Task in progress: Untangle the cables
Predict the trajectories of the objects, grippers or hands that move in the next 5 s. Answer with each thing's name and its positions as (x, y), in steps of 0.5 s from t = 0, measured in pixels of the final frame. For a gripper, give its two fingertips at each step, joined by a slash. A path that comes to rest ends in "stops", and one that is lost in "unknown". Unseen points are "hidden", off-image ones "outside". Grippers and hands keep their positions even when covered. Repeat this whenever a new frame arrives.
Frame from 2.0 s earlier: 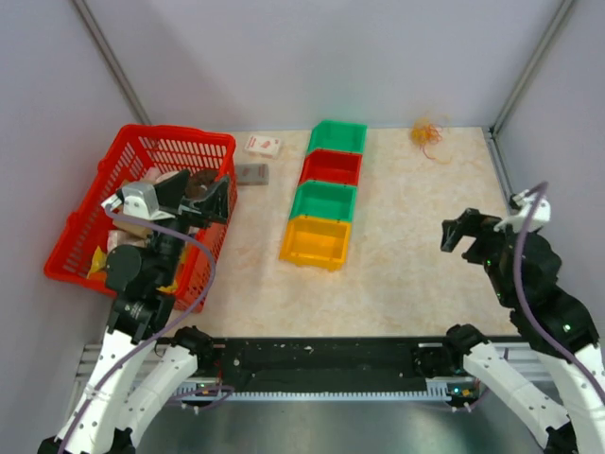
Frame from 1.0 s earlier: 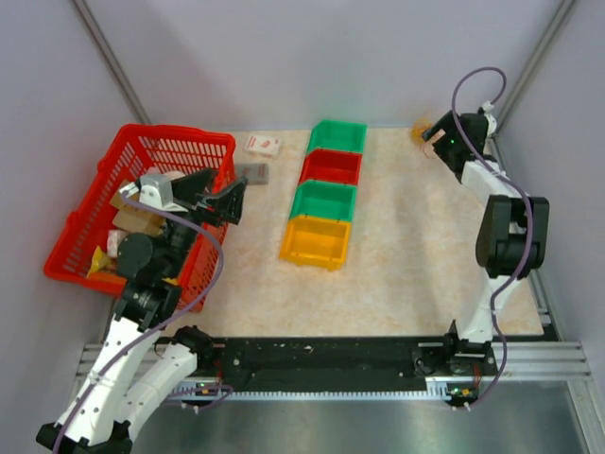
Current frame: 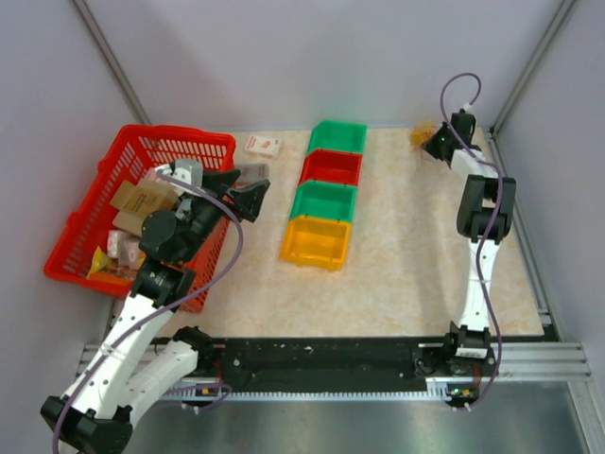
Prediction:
orange cable: (427, 138) (425, 140) (418, 144) (417, 219) (402, 263) (397, 275) (397, 276) (398, 278) (395, 282) (385, 285) (374, 299)
yellow cable: (422, 135) (421, 136) (419, 140) (414, 213) (397, 257) (390, 269) (390, 270) (390, 271) (389, 277) (385, 278) (379, 287)
yellow cable: (422, 135) (421, 136) (419, 140) (414, 213) (397, 257) (390, 269) (390, 270) (390, 271) (389, 277) (385, 278) (379, 287)
robot's left gripper: (239, 170)/(266, 180) (243, 171)/(269, 182) (250, 170)/(274, 180) (270, 178)/(286, 187) (323, 211)/(331, 227) (368, 286)/(374, 298) (382, 287)/(392, 297) (388, 298)/(396, 304) (386, 296)/(386, 296) (386, 275)/(386, 275) (391, 269)/(391, 269)
robot's right gripper: (421, 146)/(421, 146) (414, 134)/(426, 142) (415, 148)/(415, 148) (423, 206)/(423, 206) (407, 261)/(407, 261) (398, 269)/(398, 269) (398, 268)/(398, 268) (398, 268)/(398, 268) (400, 267)/(409, 279) (394, 274)/(405, 280) (387, 269)/(397, 272)

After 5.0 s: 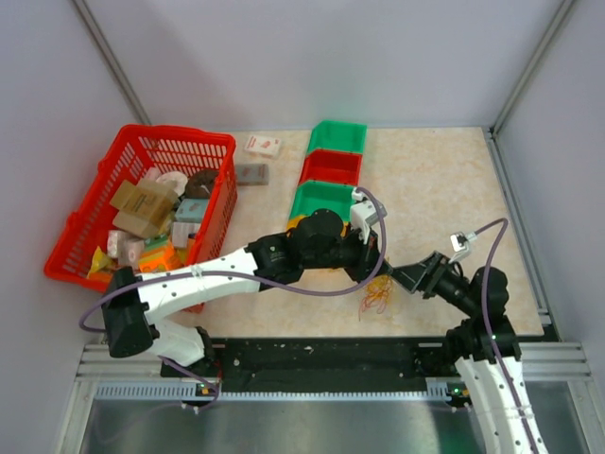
orange cable: (374, 299) (382, 306) (378, 283) (362, 266) (379, 269) (380, 280) (384, 271) (389, 253) (394, 235) (321, 294) (324, 302)
yellow cable: (379, 287) (377, 288) (367, 273) (356, 260) (372, 264) (372, 272) (372, 264) (371, 249) (371, 235) (310, 268) (326, 277)
yellow cable: (379, 287) (377, 288) (367, 273) (356, 260) (372, 264) (372, 272) (374, 266) (375, 254) (377, 242) (310, 279) (328, 281)
robot's left gripper: (391, 269)/(391, 269) (391, 267)/(391, 267) (383, 245)/(383, 245) (380, 223)/(380, 223) (394, 232)/(394, 232) (402, 239)/(402, 239) (402, 238)/(402, 238) (381, 231)/(381, 231) (341, 182)/(341, 182) (348, 174)/(348, 174) (356, 218)/(356, 218)
robot's right gripper: (387, 269)/(396, 272) (385, 273)/(385, 273) (396, 277)/(396, 277) (390, 266)/(402, 271) (389, 265)/(399, 261) (361, 266)/(371, 262) (372, 247)/(379, 247) (381, 254)/(386, 256) (393, 261)/(409, 274) (380, 273)/(399, 277) (356, 284)/(369, 284)

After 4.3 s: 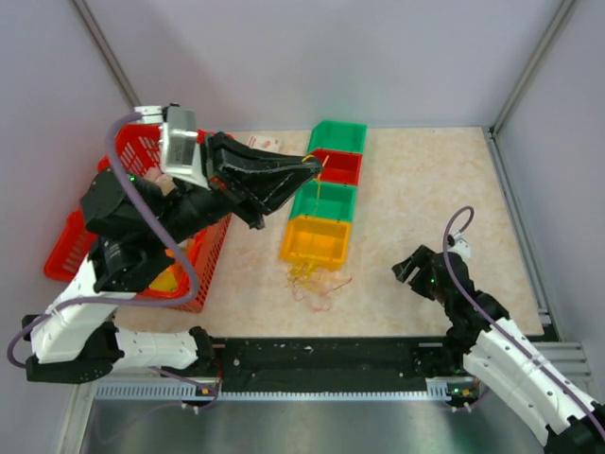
orange cable: (320, 291) (323, 299) (326, 307) (327, 310) (327, 310) (354, 270) (345, 298) (360, 281) (360, 277) (358, 284) (360, 292)
yellow cable: (304, 265) (320, 274) (336, 282) (342, 285) (343, 277) (352, 264) (352, 281) (354, 273) (358, 267) (361, 268) (363, 270)
yellow cable: (304, 278) (322, 280) (339, 283) (346, 281) (348, 273) (354, 262) (357, 266) (358, 267) (360, 265) stops
robot's left gripper: (323, 161)/(323, 161) (359, 202)/(359, 202) (329, 274)/(329, 274) (300, 302)/(300, 302) (287, 310)/(287, 310) (285, 282)/(306, 297) (346, 253)/(353, 260) (360, 265)/(361, 268) (351, 262)/(357, 268) (350, 260)/(356, 266) (355, 266)/(355, 266)
robot's right gripper: (395, 267)/(413, 278) (355, 286)/(369, 284) (367, 283)/(379, 284) (354, 290)/(372, 291) (353, 278)/(358, 279) (372, 257)/(373, 257) (369, 263)/(369, 263) (371, 264)/(371, 264) (372, 266)/(372, 266) stops

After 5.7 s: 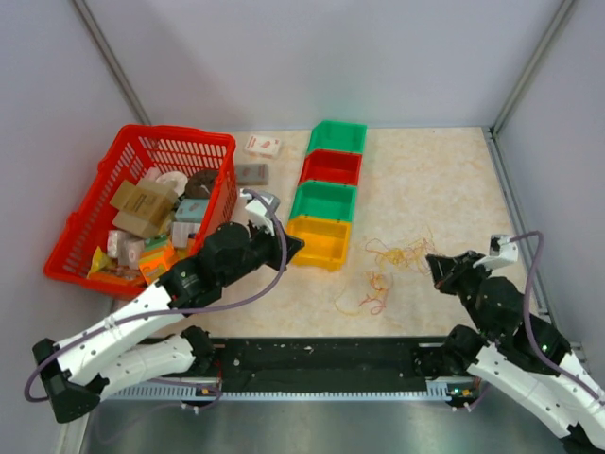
orange cable: (378, 291) (425, 288) (433, 286) (399, 280) (393, 284) (395, 286) (399, 287) (321, 289) (342, 290) (348, 287) (348, 287)
yellow cable: (389, 266) (429, 275) (427, 278) (397, 282) (392, 282) (392, 284) (401, 282) (333, 287) (354, 297) (354, 293) (355, 292)
yellow cable: (404, 255) (440, 266) (436, 268) (412, 264) (406, 267) (405, 269) (422, 266) (332, 274) (353, 275) (354, 269) (355, 264)
robot's left gripper: (302, 241)/(302, 241) (230, 210)/(230, 210) (235, 195)/(242, 199) (355, 268)/(369, 281) (371, 277)/(381, 286) (365, 286)/(373, 293) (349, 270)/(349, 270) (357, 239)/(357, 239) (360, 245)/(360, 245) stops
robot's right gripper: (429, 255)/(430, 255) (469, 267)/(469, 267) (460, 266)/(460, 266) (433, 253)/(434, 253) (426, 253)/(426, 253) (425, 254)/(425, 254) (451, 257)/(454, 259) (385, 272)/(410, 276) (350, 281)/(356, 280) (353, 279)/(361, 279) (359, 266)/(368, 268)

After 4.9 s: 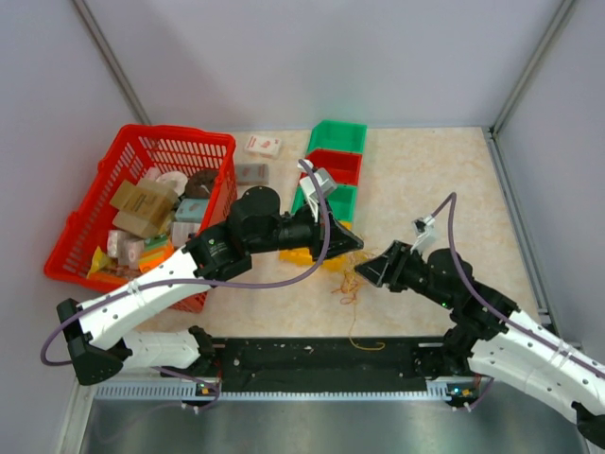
orange cable: (348, 287) (348, 287) (363, 274) (283, 281) (240, 288) (263, 298) (270, 301) stops
yellow cable: (354, 293) (358, 289) (365, 282) (274, 271) (230, 274) (268, 297) (276, 305) stops
yellow cable: (354, 266) (358, 259) (374, 254) (406, 268) (416, 273) (389, 263) (333, 232) (302, 225) (306, 236) (315, 243) (318, 239)
robot's left gripper: (362, 243)/(362, 243) (357, 246)/(357, 246) (269, 223)/(269, 223) (198, 207)/(198, 207) (192, 210)/(192, 210) (261, 245)/(261, 245) (250, 254)/(250, 254) (249, 257)/(249, 257) (249, 258)/(249, 258) (252, 259)/(252, 259) (254, 260)/(254, 260)
robot's right gripper: (355, 267)/(366, 269) (372, 258)/(372, 258) (411, 265)/(411, 265) (458, 275)/(458, 275) (455, 248)/(455, 248) (378, 217)/(379, 217) (330, 195)/(330, 195) (303, 180)/(303, 179) (312, 203)/(313, 203) (336, 212)/(337, 212) (332, 218)/(332, 218)

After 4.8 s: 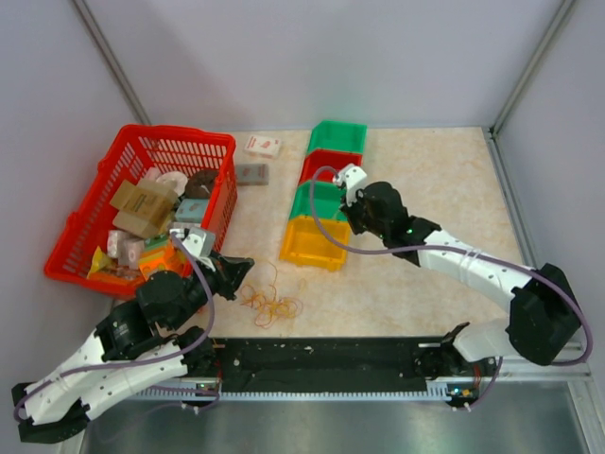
orange cable: (270, 302) (270, 302) (272, 302) (271, 303) (278, 300) (349, 307) (344, 301) (371, 303) (368, 308) stops
yellow cable: (276, 305) (276, 305) (277, 305) (279, 303) (286, 296) (348, 290) (350, 287) (367, 288) (363, 291) (368, 291) (388, 288)
robot's left gripper: (252, 260)/(252, 260) (253, 259)/(253, 259) (261, 258)/(261, 258) (292, 259)/(292, 259) (292, 251)/(302, 260) (314, 269)/(327, 284) (364, 294)/(366, 300) (365, 291)/(371, 301) (374, 302)/(374, 302) (351, 292)/(351, 292) (325, 252)/(325, 252)
robot's right gripper: (344, 212)/(344, 212) (323, 234)/(323, 234) (326, 246)/(342, 238) (287, 287)/(301, 266) (297, 262)/(297, 261) (355, 239)/(355, 238) (365, 236)/(365, 235) (366, 236)/(366, 236) (368, 235)/(368, 235) (433, 227)/(433, 227) (434, 250)/(434, 250)

